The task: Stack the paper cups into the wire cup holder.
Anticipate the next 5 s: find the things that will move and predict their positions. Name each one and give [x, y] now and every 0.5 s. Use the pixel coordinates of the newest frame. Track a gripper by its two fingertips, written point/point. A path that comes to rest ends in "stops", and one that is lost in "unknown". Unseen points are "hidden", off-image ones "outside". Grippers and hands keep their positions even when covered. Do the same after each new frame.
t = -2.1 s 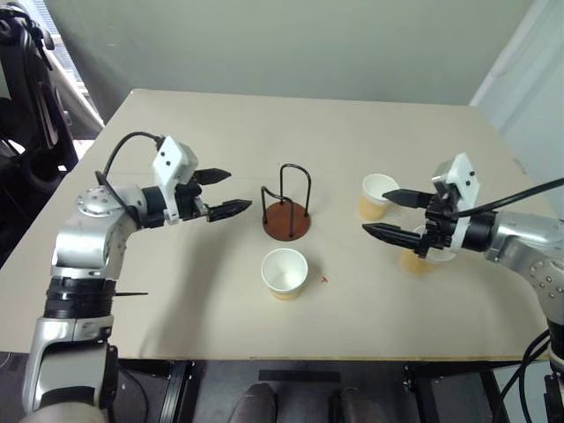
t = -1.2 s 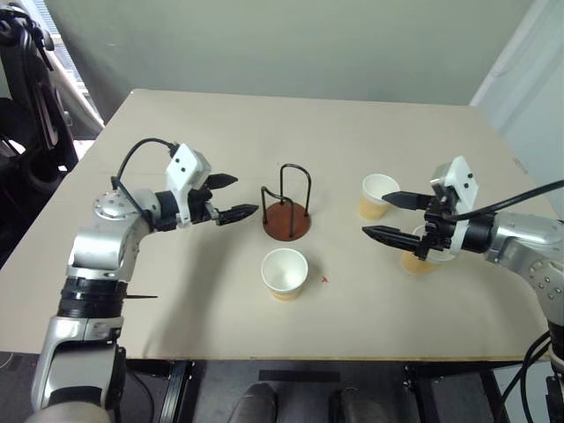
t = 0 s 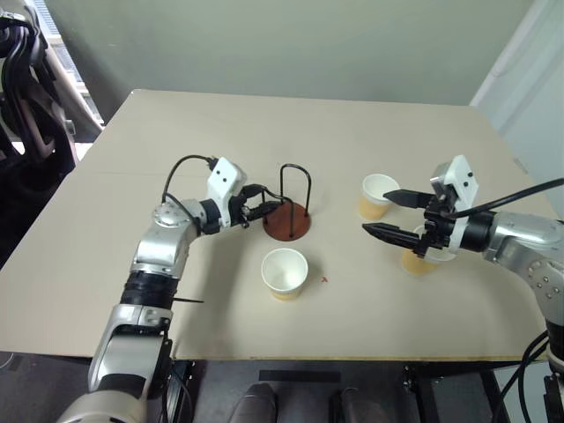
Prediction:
wire cup holder with wooden base: [286, 207] [299, 207] [319, 211] [342, 225] [358, 246] [356, 255] stops
tan paper cup: [285, 273] [285, 273] [285, 273] [285, 273] [285, 273] [286, 273] [291, 271] [297, 274] [293, 276] stops
left gripper: [266, 188]/[283, 203] [285, 192]/[292, 200] [307, 198]/[310, 202] [332, 209]/[335, 214] [351, 226]/[351, 232] [354, 234]/[353, 242] [357, 233]/[357, 248] [355, 222]/[352, 257] [350, 216]/[348, 252] [323, 198]/[326, 234] [302, 182]/[305, 218]
right gripper: [382, 195]/[362, 226] [385, 197]/[364, 227] [397, 201]/[375, 232] [416, 206]/[393, 243] [418, 210]/[394, 252] [421, 216]/[396, 257] [422, 225]/[398, 267] [422, 223]/[398, 266] [420, 221]/[397, 264] [420, 206]/[395, 247] [423, 190]/[398, 227]

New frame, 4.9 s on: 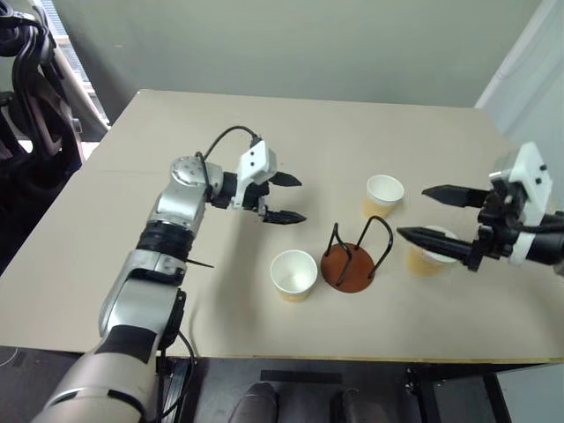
tan paper cup: [430, 250] [430, 250] [430, 250] [430, 250] [430, 250] [430, 251] [431, 250] [420, 233] [402, 207] [383, 181] [376, 223]
left gripper: [302, 183]/[307, 219] [303, 184]/[303, 221] [308, 193]/[302, 235] [305, 197]/[299, 238] [300, 197]/[295, 240] [300, 197]/[295, 239] [300, 197]/[295, 239] [301, 197]/[296, 239] stops
right gripper: [421, 192]/[396, 230] [434, 200]/[410, 236] [449, 234]/[429, 271] [435, 239]/[422, 269] [430, 253]/[424, 259] [430, 254]/[424, 260] [432, 249]/[425, 256] [422, 233]/[415, 241] [405, 209]/[399, 219] [389, 185]/[382, 197] [382, 226]/[376, 236]

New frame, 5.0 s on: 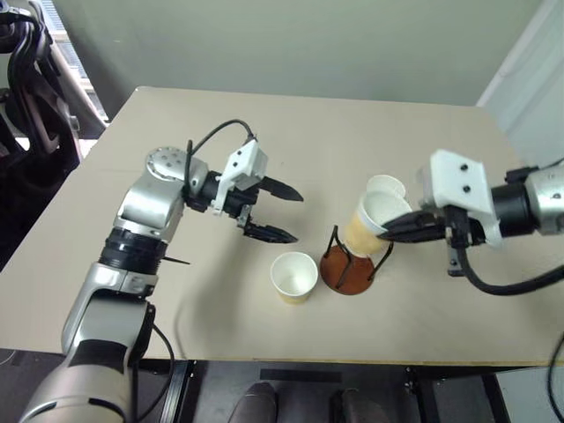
tan paper cup: [293, 276] [293, 276] [293, 276] [293, 276] [293, 276] [293, 276] [293, 276] [293, 276] [285, 271] [309, 208] [334, 188]
tan paper cup: [376, 223] [387, 229] [361, 251] stops
left gripper: [304, 199]/[298, 240] [303, 199]/[298, 239] [303, 198]/[299, 239] [293, 205]/[282, 251] [280, 232]/[265, 278] [290, 260]/[267, 307] [293, 266]/[269, 309] [294, 281]/[280, 306] [286, 281]/[285, 289] [308, 210]/[311, 223] [332, 188]/[335, 201]
right gripper: [382, 226]/[376, 236] [394, 234]/[389, 244] [365, 208]/[363, 226] [372, 207]/[368, 224] [379, 222]/[377, 240] [380, 222]/[378, 239] [382, 226]/[379, 243] [380, 228]/[377, 245] [383, 230]/[381, 247] [401, 225]/[397, 239] [403, 242]/[400, 256]

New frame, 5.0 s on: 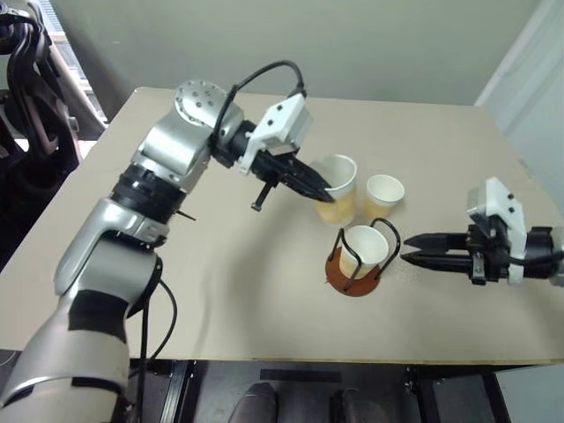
tan paper cup: [334, 188] [364, 189] [371, 203] [372, 212] [373, 218] [373, 222] [359, 231] [355, 242] stops
left gripper: [332, 188]/[335, 201] [361, 189]/[363, 204] [370, 205]/[370, 219] [370, 215]/[370, 228] [371, 220]/[370, 234] [372, 223]/[370, 236] [364, 224]/[358, 240] [385, 200]/[361, 236] [356, 150]/[345, 191] [294, 121]/[308, 153] [292, 120]/[306, 153]
right gripper: [403, 242]/[400, 256] [413, 252]/[410, 266] [416, 251]/[412, 265] [415, 251]/[412, 265] [415, 251]/[411, 264] [415, 250]/[411, 265] [415, 250]/[410, 265] [414, 247]/[409, 261] [409, 218]/[402, 230] [405, 176]/[397, 189] [401, 176]/[391, 194]

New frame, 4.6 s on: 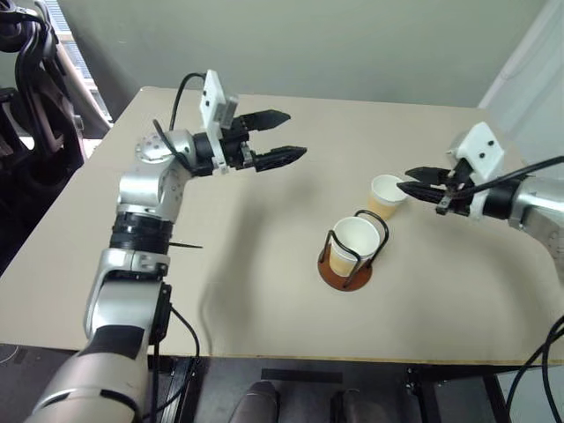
tan paper cup: [382, 197] [382, 197] [382, 197] [384, 197] [387, 198] [388, 186] [387, 169] [383, 176] [379, 200] [369, 217] [358, 234]
left gripper: [292, 116]/[308, 150] [292, 121]/[306, 154] [292, 128]/[304, 161] [292, 142]/[299, 176] [292, 157]/[293, 192] [295, 158]/[297, 194] [300, 160]/[302, 196] [304, 162]/[306, 197] stops
right gripper: [405, 173]/[397, 184] [400, 177]/[390, 196] [395, 183]/[384, 207] [389, 192]/[381, 211] [384, 202]/[377, 215] [387, 190]/[378, 199] [391, 172]/[376, 184] [391, 179]/[375, 195] [382, 199]/[373, 217] [365, 198]/[359, 221] [349, 196]/[346, 226]

